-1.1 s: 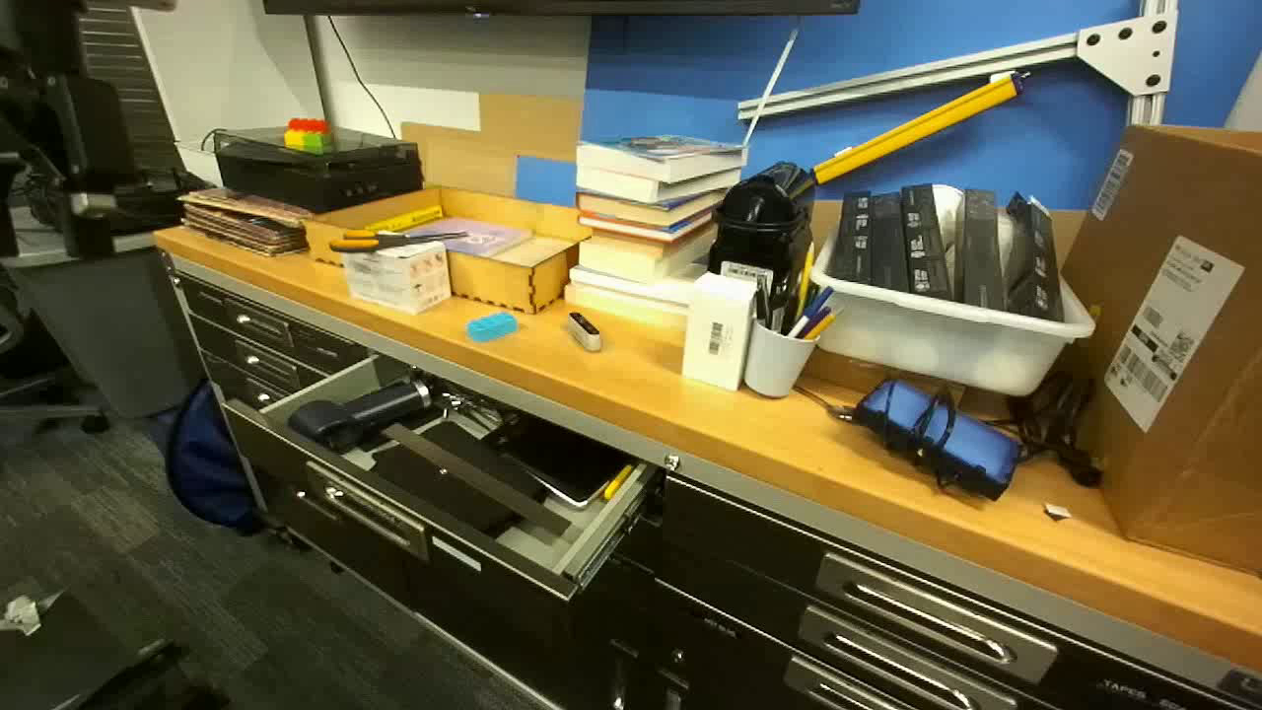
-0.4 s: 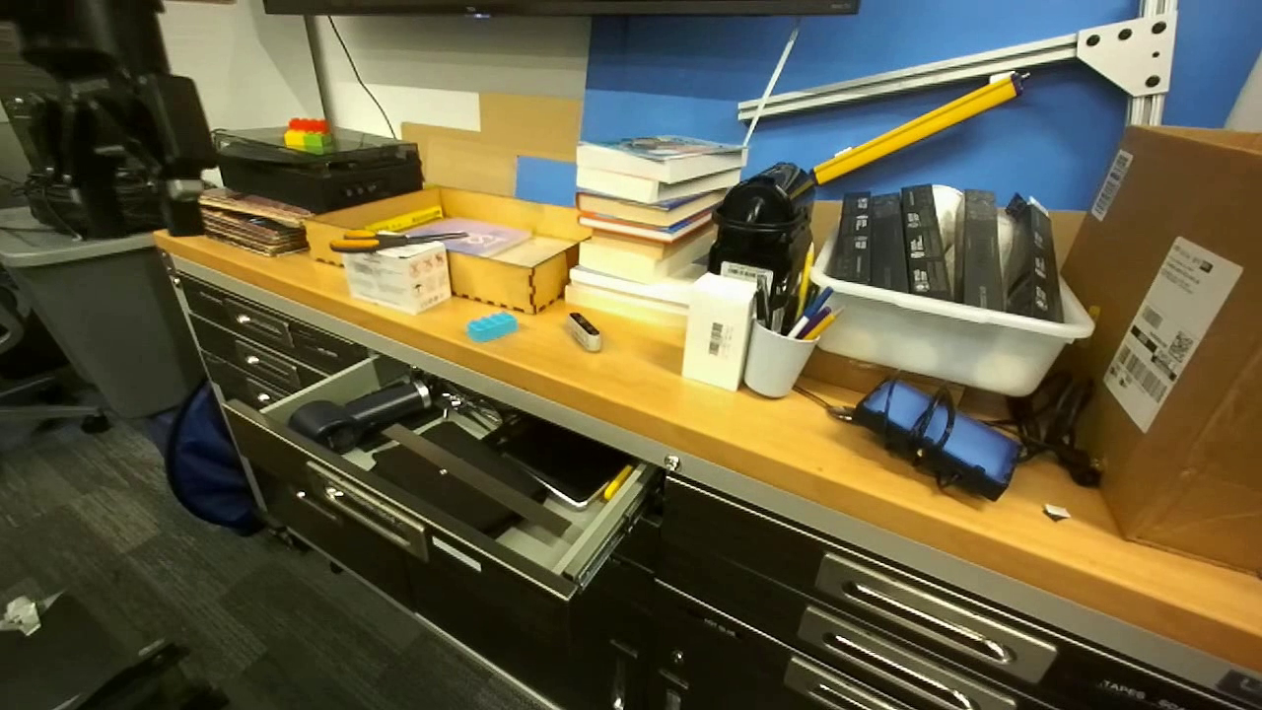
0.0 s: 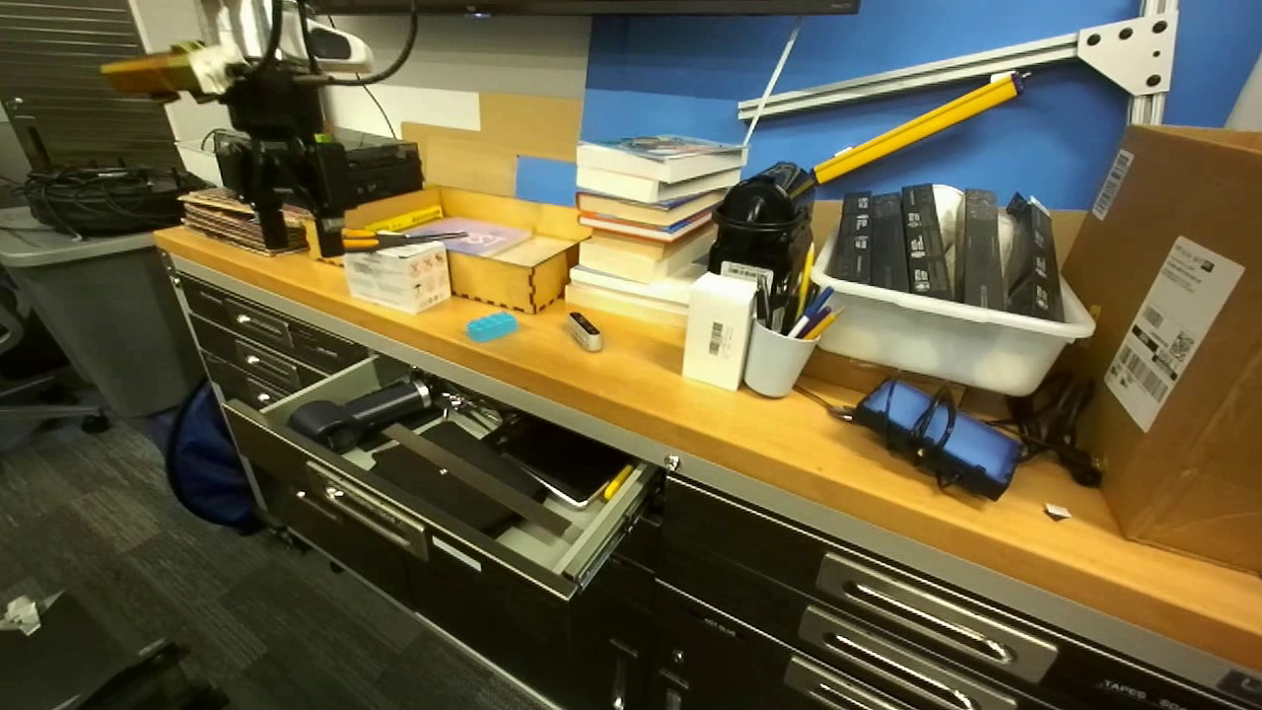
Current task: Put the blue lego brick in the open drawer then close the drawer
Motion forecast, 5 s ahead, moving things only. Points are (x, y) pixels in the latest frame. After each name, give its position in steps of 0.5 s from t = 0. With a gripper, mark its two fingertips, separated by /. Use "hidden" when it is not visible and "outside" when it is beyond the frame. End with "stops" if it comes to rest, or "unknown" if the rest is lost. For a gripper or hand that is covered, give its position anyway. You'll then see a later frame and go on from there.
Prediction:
blue lego brick: (491, 325) (491, 325) (491, 325) (491, 325) (486, 329) (459, 350) (398, 403) (365, 452) (359, 461) stops
gripper: (334, 254)/(283, 248) (425, 293)/(393, 280) (482, 301)/(456, 288) (504, 326)/(482, 313) (499, 335)/(491, 330) (470, 353)/(463, 347) (402, 411)/(396, 404) (386, 430)/(372, 409) (332, 476)/(307, 445) (295, 519)/(266, 487) (324, 502)/(300, 476)

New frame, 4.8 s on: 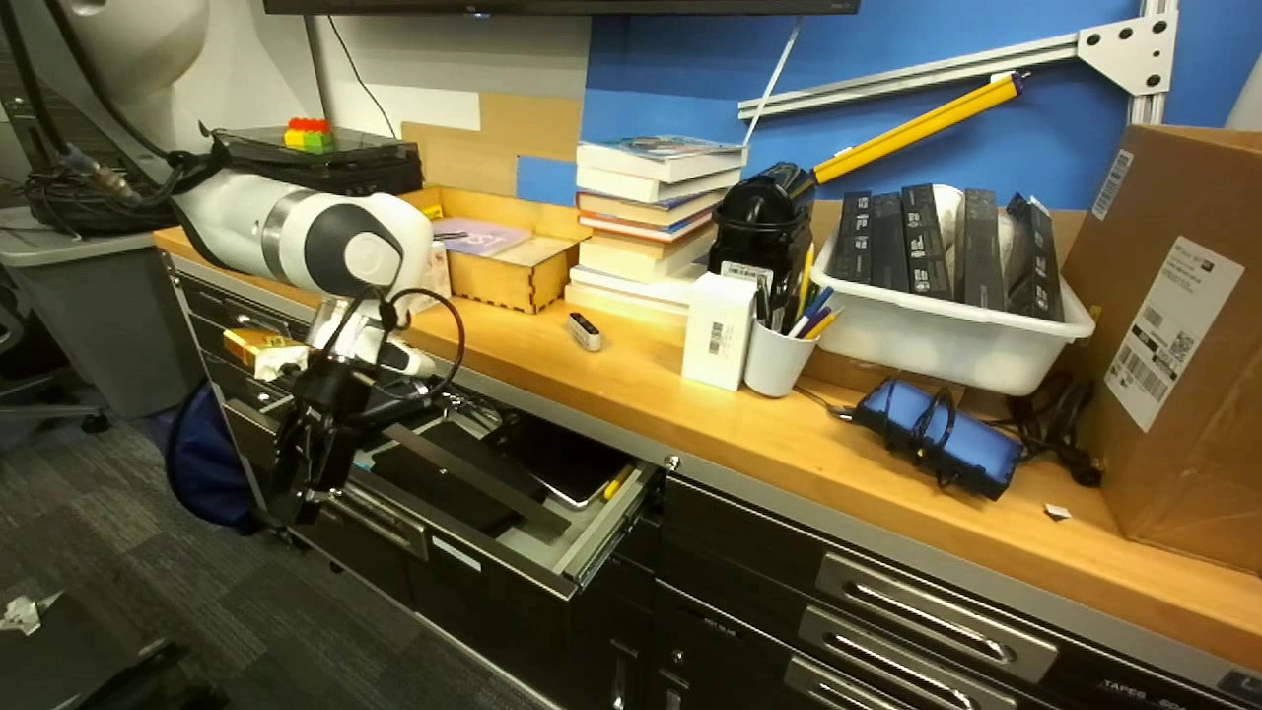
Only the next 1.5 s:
black drawer with metal handle: (438, 483) (470, 463) (499, 445) (517, 434)
gripper: (303, 522)/(278, 494) (355, 466)/(329, 446) (415, 426)/(385, 414) (450, 398)/(421, 394)

